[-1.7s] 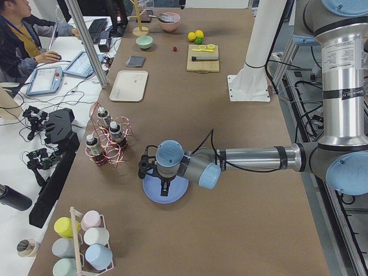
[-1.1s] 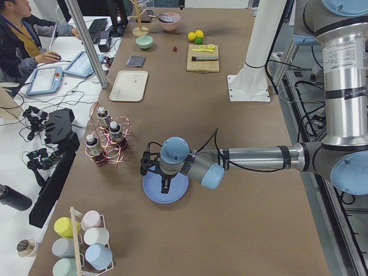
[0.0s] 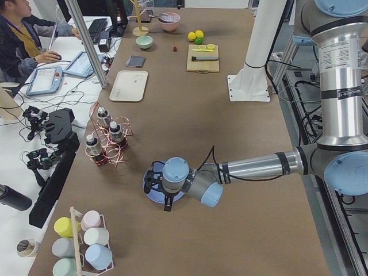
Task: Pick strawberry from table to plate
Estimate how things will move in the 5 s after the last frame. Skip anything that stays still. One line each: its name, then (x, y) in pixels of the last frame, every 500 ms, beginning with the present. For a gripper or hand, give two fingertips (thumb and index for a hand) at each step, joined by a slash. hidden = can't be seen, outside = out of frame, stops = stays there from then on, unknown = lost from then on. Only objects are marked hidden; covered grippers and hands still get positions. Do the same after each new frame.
blue plate: (166, 182) (166, 182) (166, 182) (163, 175) (158, 156) (155, 137) (161, 111) (168, 89) (173, 86) (178, 84) (180, 83)
human hand on the left: (57, 54)/(62, 57) (49, 58)/(53, 61) (40, 62)/(44, 64) (35, 59)/(38, 61) (32, 49)/(36, 52) (31, 42)/(34, 45) (31, 54)/(35, 56) (32, 64)/(35, 66) (31, 67)/(34, 69) (29, 71)/(33, 72) (29, 72)/(32, 73)
human hand on the right: (78, 36)/(81, 39) (78, 36)/(81, 39) (78, 36)/(81, 39) (67, 34)/(69, 37) (43, 31)/(42, 33) (23, 29)/(20, 32) (29, 36)/(26, 39) (34, 43)/(31, 46) (35, 43)/(32, 46) stops
robot's left gripper: (167, 206)/(170, 187) (157, 208)/(161, 189) (159, 205)/(164, 189) (161, 205)/(164, 193) (161, 194)/(161, 193) (151, 153)/(151, 153) (162, 114)/(162, 113) (175, 98)/(175, 98) (184, 94)/(184, 93) (186, 95)/(184, 91) (187, 97)/(183, 86)
robot's right gripper: (179, 8)/(179, 4) (179, 10)/(178, 6) (178, 11)/(177, 7) (178, 11)/(177, 7) (177, 11)/(176, 7) (172, 13)/(172, 9) (170, 21)/(170, 16) (170, 28)/(170, 24) (171, 34)/(170, 29) (173, 40)/(172, 35) (175, 46)/(174, 41)

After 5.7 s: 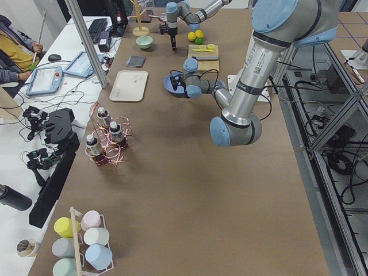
red strawberry: (175, 49) (173, 49) (172, 54) (177, 70) (179, 79) (181, 82) stops
robot's left gripper: (186, 97)/(182, 86) (185, 97)/(182, 86) (178, 102)/(175, 90) (166, 118)/(166, 105) (163, 121)/(163, 108) (161, 120)/(161, 106) (157, 126)/(157, 111) (154, 155)/(158, 138) (153, 180)/(159, 160) (154, 184)/(160, 164) (154, 185)/(160, 165)
robot's right gripper: (175, 49)/(174, 46) (174, 48)/(174, 46) (171, 53)/(170, 51) (175, 71)/(176, 69) (180, 82)/(180, 80) (179, 81)/(180, 77) (169, 50)/(170, 45) (172, 15)/(170, 11) (176, 2)/outside stops

